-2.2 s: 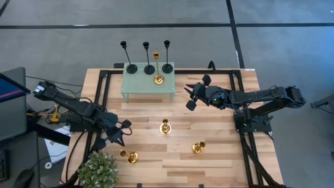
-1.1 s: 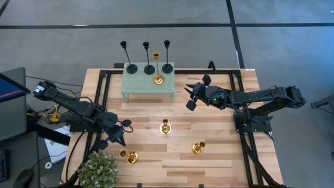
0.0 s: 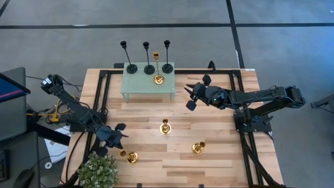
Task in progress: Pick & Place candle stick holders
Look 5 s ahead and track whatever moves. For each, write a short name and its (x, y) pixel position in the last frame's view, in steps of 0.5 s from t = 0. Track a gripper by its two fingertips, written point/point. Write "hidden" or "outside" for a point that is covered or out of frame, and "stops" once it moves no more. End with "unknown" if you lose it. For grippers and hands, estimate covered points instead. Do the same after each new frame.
tall gold candlestick holder: (129, 157) (130, 157) (130, 157) (131, 156) (132, 154) (138, 139) (140, 116) (140, 97) (139, 78) (138, 68) (137, 68)
robot's left gripper: (122, 149)/(122, 149) (125, 151)/(122, 154) (132, 156)/(128, 160) (132, 158)/(129, 160) (133, 156)/(133, 156) (140, 141)/(140, 141) (141, 118)/(141, 118) (138, 87)/(139, 87) (141, 74)/(142, 75) (138, 69)/(138, 69) (138, 70)/(138, 70)
robot's right gripper: (184, 88)/(186, 86) (184, 88)/(186, 86) (184, 88)/(186, 86) (184, 88)/(186, 86) (184, 88)/(186, 86) (185, 89)/(186, 86) (187, 94)/(188, 92) stops

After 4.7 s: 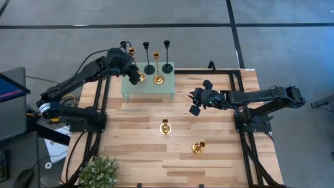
robot's left gripper: (137, 68)/(138, 68) (138, 71)/(139, 71) (139, 71)/(139, 71) (139, 71)/(139, 71) (138, 69)/(139, 71) (137, 69)/(140, 72) (136, 68)/(141, 73) (135, 69)/(140, 73) (139, 80)/(141, 85) (149, 104)/(148, 110) (150, 117)/(148, 123)
robot's right gripper: (188, 96)/(190, 93) (188, 96)/(190, 93) (188, 96)/(190, 93) (188, 96)/(190, 93) (188, 96)/(190, 93) (188, 96)/(190, 93) (189, 96)/(190, 94) (189, 98)/(190, 96) (191, 99)/(192, 97) (189, 107)/(190, 105) (190, 117)/(190, 114)

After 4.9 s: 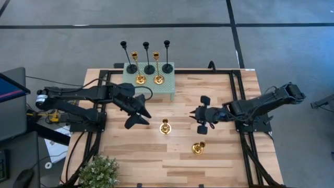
robot's left gripper: (150, 117)/(148, 123) (154, 114)/(152, 121) (151, 125)/(149, 130) (151, 128)/(150, 133) (153, 126)/(152, 131) (160, 119)/(160, 127) (163, 121)/(163, 128) (166, 122)/(166, 128) (166, 123)/(166, 127) (166, 123)/(166, 125) (166, 124)/(166, 125)

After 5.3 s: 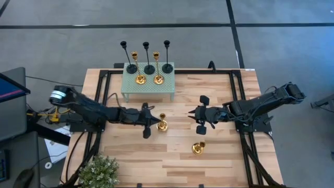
short gold candlestick holder: (162, 123) (162, 120) (162, 120) (162, 120) (162, 120) (162, 120) (159, 120) (150, 114) (140, 102) (135, 92) (129, 83)
robot's left gripper: (161, 121)/(161, 121) (146, 112)/(146, 112) (156, 121)/(156, 122) (161, 118)/(161, 125) (163, 115)/(164, 121) (164, 117)/(164, 120) (164, 120)/(164, 120) (151, 112)/(151, 112) (139, 96)/(140, 97) (131, 84)/(132, 84) (128, 78)/(129, 79)

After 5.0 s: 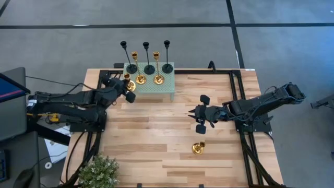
robot's left gripper: (128, 78)/(129, 79) (128, 74)/(128, 74) (127, 76)/(128, 76) (125, 75)/(128, 77) (124, 74)/(129, 77) (124, 74)/(133, 80) (125, 76)/(133, 83) (123, 87)/(130, 92) (130, 107)/(131, 114) (134, 121)/(131, 130) (137, 122)/(134, 132)

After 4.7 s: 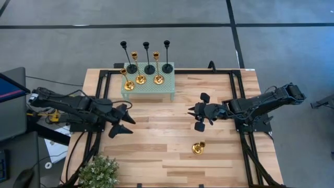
robot's left gripper: (135, 123)/(132, 132) (140, 123)/(135, 134) (127, 129)/(119, 140) (124, 128)/(116, 140) (124, 129)/(117, 140) (127, 131)/(120, 142) stops
robot's right gripper: (188, 113)/(188, 110) (188, 113)/(188, 110) (188, 113)/(189, 110) (191, 115)/(192, 112) (195, 113)/(195, 111) (192, 113)/(192, 110) (202, 109)/(202, 108) (210, 125)/(210, 124) (210, 124)/(210, 123) (209, 133)/(209, 133) (206, 142)/(206, 142)

